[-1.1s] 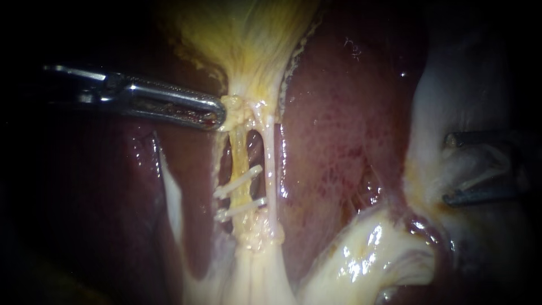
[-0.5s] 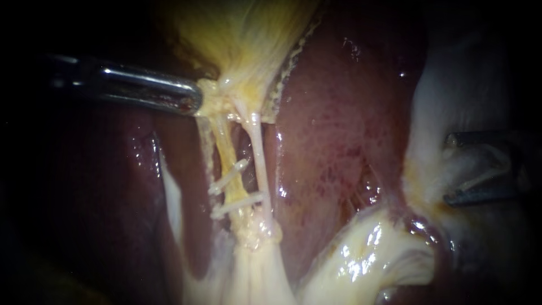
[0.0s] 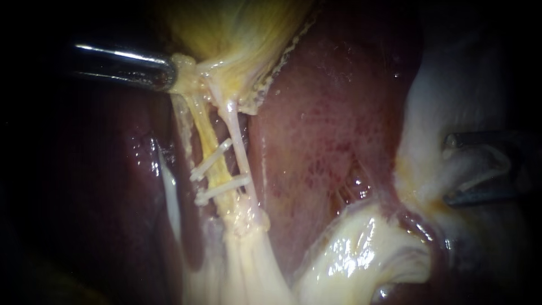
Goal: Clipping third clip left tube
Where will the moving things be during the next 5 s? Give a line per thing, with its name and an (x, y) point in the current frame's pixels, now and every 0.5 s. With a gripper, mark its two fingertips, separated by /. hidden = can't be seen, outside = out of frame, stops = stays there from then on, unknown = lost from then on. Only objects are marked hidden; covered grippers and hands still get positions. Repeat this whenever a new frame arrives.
white surgical clip: (478, 165) (444, 161) (401, 161) (359, 158) (318, 151) (289, 144) (266, 138) (257, 142) (247, 142) (264, 140) (258, 140)
right gripper: (445, 140)/(444, 200) (414, 135)/(409, 195) (373, 138)/(362, 196) (330, 138)/(318, 191) (291, 133)/(278, 181) (261, 127)/(249, 171) (238, 122)/(226, 162) (232, 126)/(221, 165) (224, 129)/(212, 165) (240, 125)/(230, 167) (235, 125)/(224, 165)

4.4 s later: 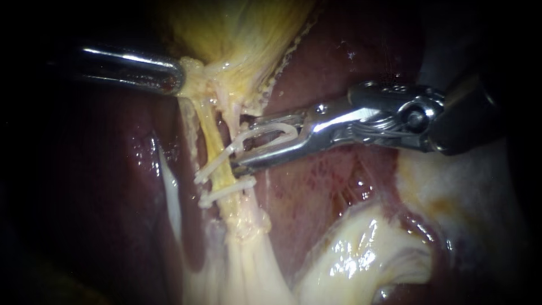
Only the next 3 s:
white surgical clip: (265, 140) (259, 140) (253, 140) (242, 140) (223, 138) (209, 144) (206, 136)
right gripper: (240, 125)/(231, 167) (236, 125)/(225, 166) (231, 126)/(219, 164) (220, 126)/(209, 162) (202, 126)/(191, 159) (184, 133)/(178, 167) (180, 126)/(174, 160)

